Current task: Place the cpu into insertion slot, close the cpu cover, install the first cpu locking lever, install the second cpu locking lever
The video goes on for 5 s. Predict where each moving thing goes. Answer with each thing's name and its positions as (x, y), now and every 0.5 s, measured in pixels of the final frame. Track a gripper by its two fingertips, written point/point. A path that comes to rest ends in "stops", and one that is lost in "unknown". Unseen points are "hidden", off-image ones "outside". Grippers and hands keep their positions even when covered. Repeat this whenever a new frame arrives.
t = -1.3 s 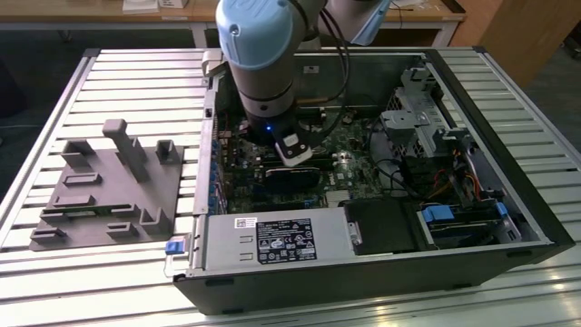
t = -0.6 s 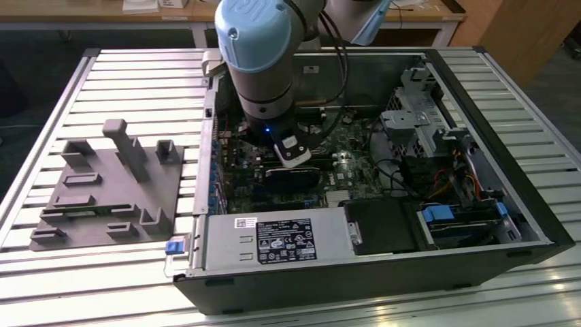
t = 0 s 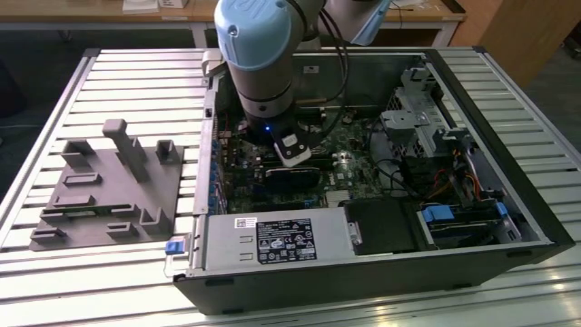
metal CPU socket cover: hidden hidden hidden (284, 134) (289, 134) (294, 134) (296, 136) stops
gripper: (279, 154)/(279, 154) (279, 151)/(279, 151) (281, 148)/(281, 148) (285, 147)/(285, 147) (290, 148)/(290, 148) (294, 148)/(294, 148) (297, 147)/(297, 147) (298, 145)/(298, 145) (298, 141)/(298, 141) stops

